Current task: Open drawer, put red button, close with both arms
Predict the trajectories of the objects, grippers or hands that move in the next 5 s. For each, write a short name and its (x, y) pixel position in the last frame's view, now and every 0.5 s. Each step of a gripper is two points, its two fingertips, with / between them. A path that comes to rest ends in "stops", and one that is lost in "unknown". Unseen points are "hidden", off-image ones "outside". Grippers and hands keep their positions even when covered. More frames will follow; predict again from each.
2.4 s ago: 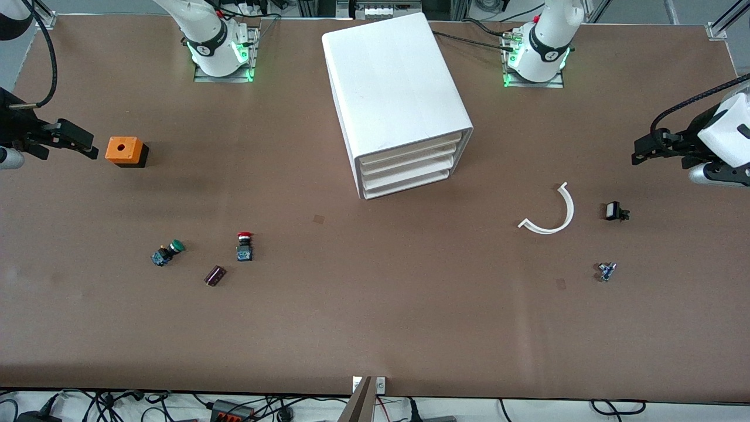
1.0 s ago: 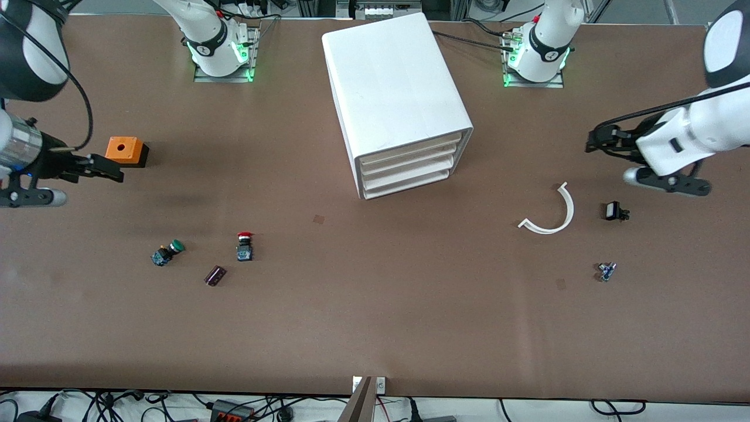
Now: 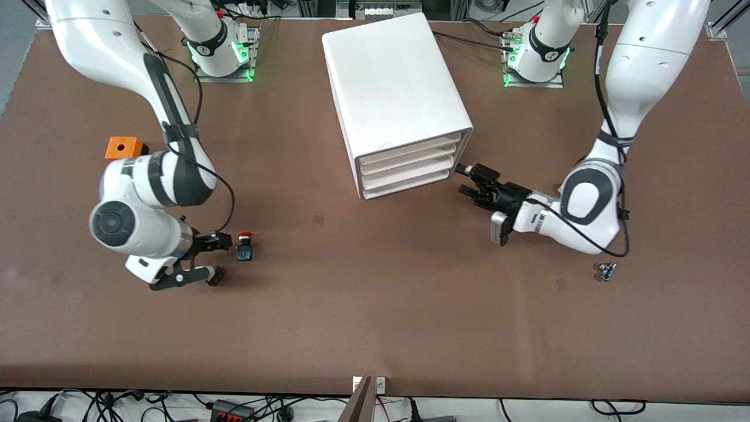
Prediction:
red push button: (244, 246) (244, 246) (244, 246) (244, 246) hidden hidden hidden hidden (420, 192) stops
white plastic drawer: (395, 94) (395, 94) (395, 94) (395, 96) (400, 119) (406, 142) (410, 159) stops
robot's left gripper: (458, 169)/(460, 188) (433, 155)/(435, 172) (429, 150)/(428, 160) (426, 159)/(426, 162) (437, 188)/(437, 191) (444, 208)/(446, 220) (476, 212)/(491, 231) (539, 223)/(569, 244) (568, 248)/(604, 259) (576, 252)/(610, 256) (570, 249)/(604, 251)
robot's right gripper: (188, 254)/(223, 246) (221, 262)/(252, 255) (226, 259)/(257, 251) (230, 257)/(256, 250) (236, 254)/(249, 251) (236, 267)/(250, 262) (270, 259)/(287, 251) (381, 211)/(398, 203) (415, 203)/(430, 195) (414, 200)/(429, 194) (407, 198)/(421, 192)

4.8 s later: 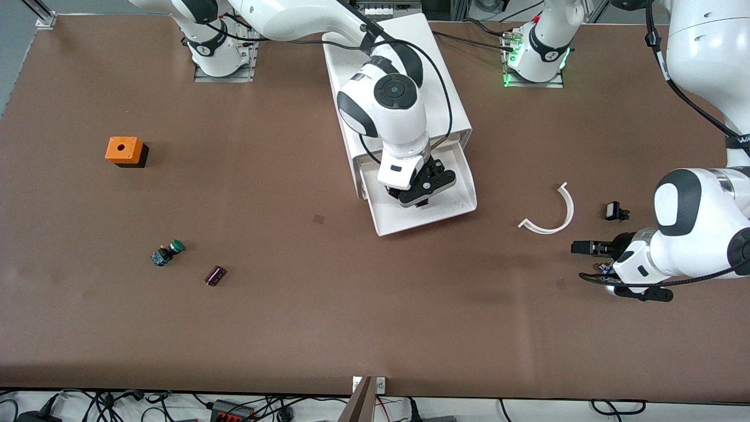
red push button: (421, 192) hidden hidden (412, 189) (412, 189) (412, 189) (409, 179) hidden hidden hidden hidden
white plastic drawer: (410, 159) (410, 159) (410, 159) (410, 159) (410, 159) (410, 159) (407, 147) (401, 124) (397, 104) (396, 98) (395, 94)
robot's left gripper: (573, 249)/(606, 252) (570, 249)/(603, 251) (564, 249)/(598, 250) (532, 248)/(566, 245) (478, 237)/(512, 231) (439, 244)/(470, 236) (422, 217)/(454, 211) (413, 187)/(444, 181) (406, 174)/(437, 170) (423, 190)/(454, 183) (502, 225)/(540, 221)
robot's right gripper: (411, 201)/(425, 194) (402, 198)/(424, 189) (406, 206)/(443, 192) (304, 242)/(345, 240) (163, 253)/(207, 255) (121, 236)/(166, 237) (47, 203)/(92, 209) (16, 186)/(64, 188) (41, 174)/(87, 176) (45, 159)/(91, 160) (45, 158)/(91, 159)

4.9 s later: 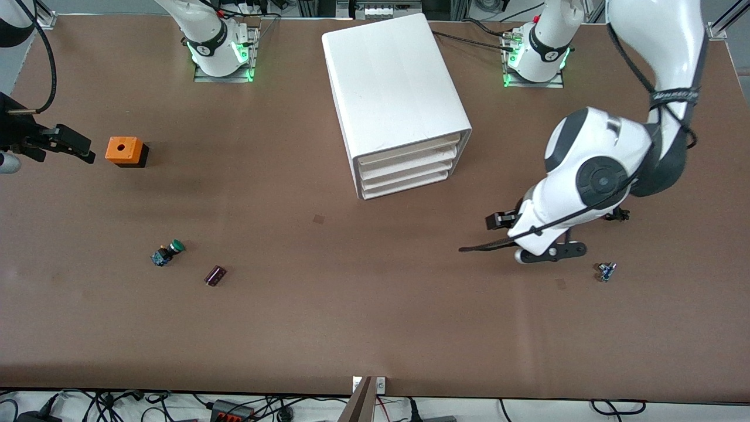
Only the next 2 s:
robot's left gripper: (493, 225)/(530, 219) (583, 196)/(628, 196) (619, 154)/(666, 156) (613, 144)/(660, 145) (610, 153)/(657, 156)

